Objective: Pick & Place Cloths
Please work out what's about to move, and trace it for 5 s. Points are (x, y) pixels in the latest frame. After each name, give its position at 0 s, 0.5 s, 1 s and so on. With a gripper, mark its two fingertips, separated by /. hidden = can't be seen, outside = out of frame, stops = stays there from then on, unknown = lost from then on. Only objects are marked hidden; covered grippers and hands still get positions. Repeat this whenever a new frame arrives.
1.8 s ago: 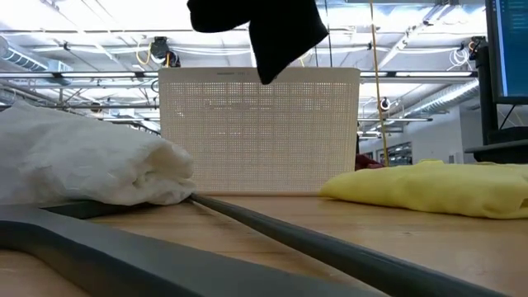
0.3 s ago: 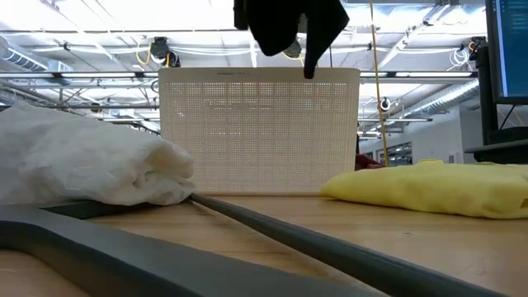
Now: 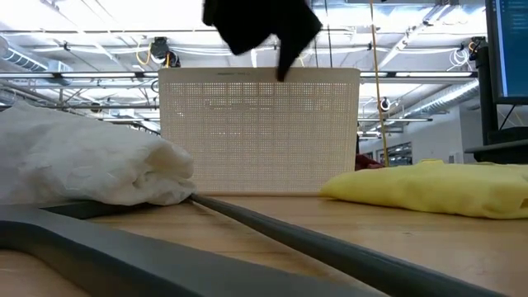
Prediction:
black cloth: (266, 17) (183, 5) (118, 18) (118, 37) (119, 90) (126, 126) hidden hidden hidden hidden hidden
robot's left gripper: outside outside outside (137, 7)/(137, 7) (136, 76)/(136, 76) (141, 128)/(141, 128) (134, 142)/(138, 142) (128, 136)/(150, 135) (147, 79)/(165, 68) outside outside
robot's right gripper: outside outside outside outside outside outside outside outside (326, 34)/(327, 39) (363, 86)/(367, 88) (368, 123)/(375, 125)

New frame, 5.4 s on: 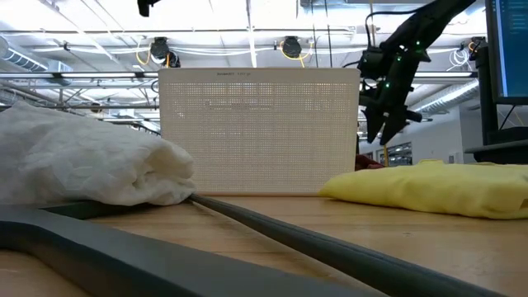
dark red cloth: (367, 169) (367, 169) (367, 170) (371, 171) (387, 159) (403, 147) (355, 49) (321, 5) (295, 6) (284, 17) (284, 27)
robot's right gripper: (373, 137)/(385, 140) (374, 150)/(392, 152) (373, 163)/(393, 164) (377, 188)/(396, 187) (406, 191)/(412, 190) (407, 124)/(409, 124) (381, 9)/(382, 11) outside outside outside outside

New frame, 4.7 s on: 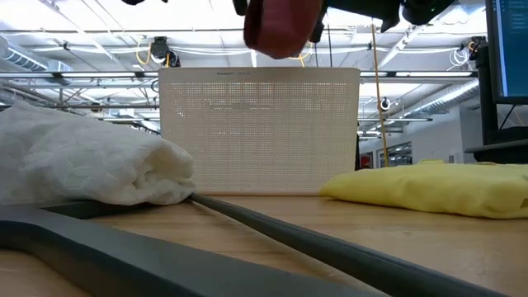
dark red cloth: (282, 22) (285, 31) (279, 31) (259, 19) (213, 9) (164, 20) (132, 35) (121, 54) (119, 88) (118, 123) (124, 135)
robot's left gripper: outside outside outside outside outside outside outside (132, 21)/(132, 21) (120, 77)/(120, 77) (122, 113)/(122, 113) (122, 138)/(122, 138)

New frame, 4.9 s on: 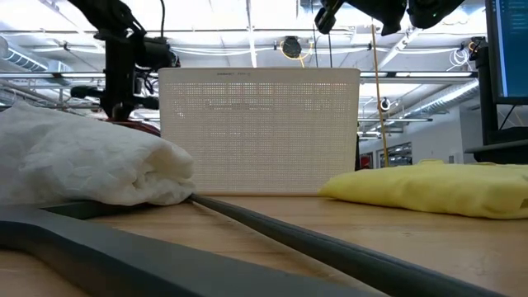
robot's left gripper: (122, 133)/(122, 133) (118, 142)/(127, 144) (111, 128)/(138, 128) (119, 86)/(145, 76) (145, 38)/(160, 18) (154, 20)/outside (153, 10)/outside (146, 7)/outside (139, 3)/outside (141, 6)/outside (140, 2)/outside
robot's right gripper: outside outside outside outside outside outside outside (475, 70)/(476, 86) (468, 93)/(473, 102) (478, 123)/(483, 129) (446, 122)/(457, 129)

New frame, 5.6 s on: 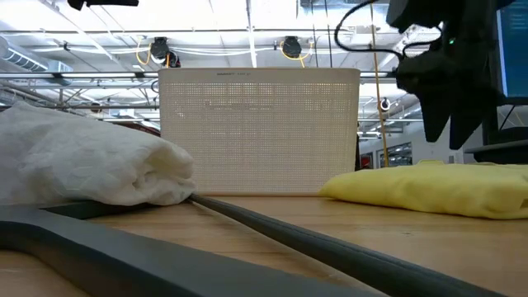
yellow cloth: (437, 189) (436, 189) (434, 191) (423, 170) (380, 61) (307, 9) (277, 7) (260, 15) (260, 45) (258, 53) (257, 79)
robot's right gripper: (436, 136)/(460, 142) (453, 183)/(479, 179) (468, 213)/(485, 211) (444, 195)/(446, 196) (372, 36)/(373, 41) outside outside outside (273, 22)/(273, 24) (280, 42)/(280, 44) (279, 85)/(279, 85)

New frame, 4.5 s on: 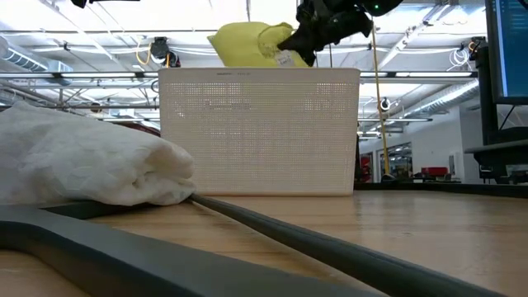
yellow cloth: (258, 53) (257, 79) hidden hidden hidden hidden hidden hidden hidden hidden hidden
robot's right gripper: (280, 42)/(280, 44) (279, 85)/(279, 85) (283, 110)/(283, 111) (285, 138)/(285, 138) (274, 138)/(272, 137) (276, 125)/(274, 120) (260, 29)/(258, 30) outside outside outside outside

